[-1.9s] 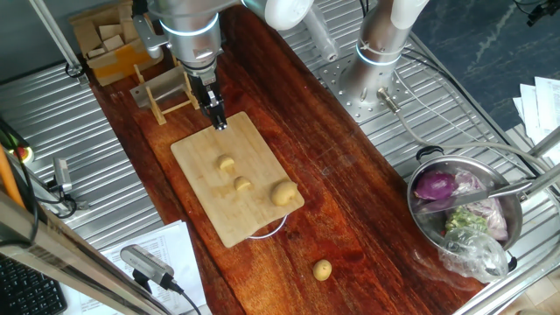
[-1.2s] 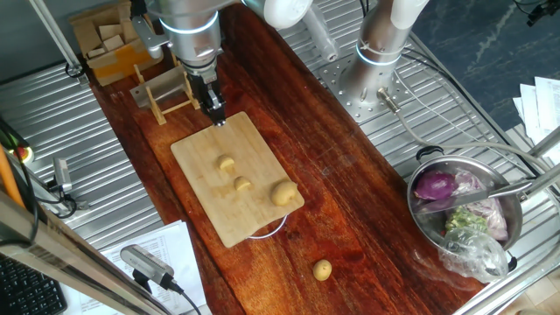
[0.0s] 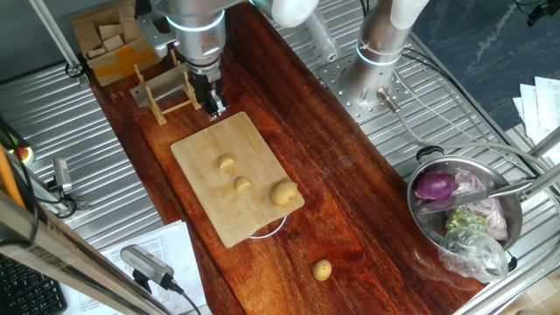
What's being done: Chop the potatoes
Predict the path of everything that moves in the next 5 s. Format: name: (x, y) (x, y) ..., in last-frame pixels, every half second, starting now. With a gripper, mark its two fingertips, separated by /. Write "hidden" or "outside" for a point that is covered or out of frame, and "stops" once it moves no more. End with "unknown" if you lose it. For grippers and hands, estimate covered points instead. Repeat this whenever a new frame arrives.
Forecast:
gripper: (212, 118)/(212, 118) (212, 117)/(212, 117) (211, 117)/(211, 117) (204, 97)/(204, 97) (204, 97)/(204, 97) (195, 78)/(195, 78) (189, 73)/(189, 73) (184, 66)/(184, 66) (179, 61)/(179, 61) (172, 64)/(168, 59) (175, 66)/(166, 57)

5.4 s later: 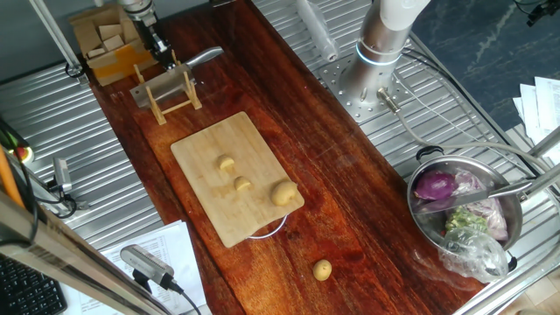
gripper: (172, 73)/(162, 62) (171, 75)/(161, 64) (173, 84)/(163, 73) (173, 85)/(165, 78) (172, 88)/(166, 81) (173, 89)/(166, 82) (173, 93)/(166, 86) (172, 93)/(168, 89) (172, 93)/(169, 89) (171, 89)/(171, 88) (169, 81)/(168, 81)

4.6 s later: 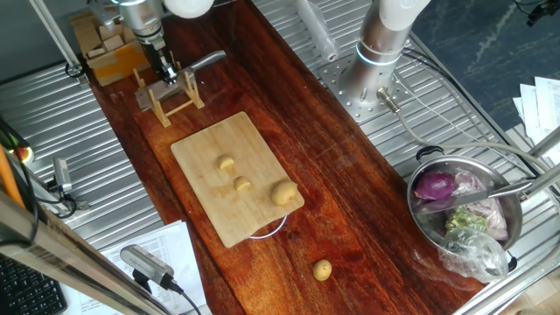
steel cleaver: (176, 83) (172, 74) (173, 64) (174, 67) (178, 75) (186, 87) (200, 106) (207, 119) (213, 131) (215, 138) (216, 139)
gripper: (171, 87)/(171, 87) (168, 78)/(168, 77) (171, 70)/(170, 70) (169, 71)/(169, 71) (175, 81)/(175, 80) (186, 91)/(186, 91) (195, 111)/(195, 110) (202, 124)/(201, 123) (211, 142)/(211, 142) stops

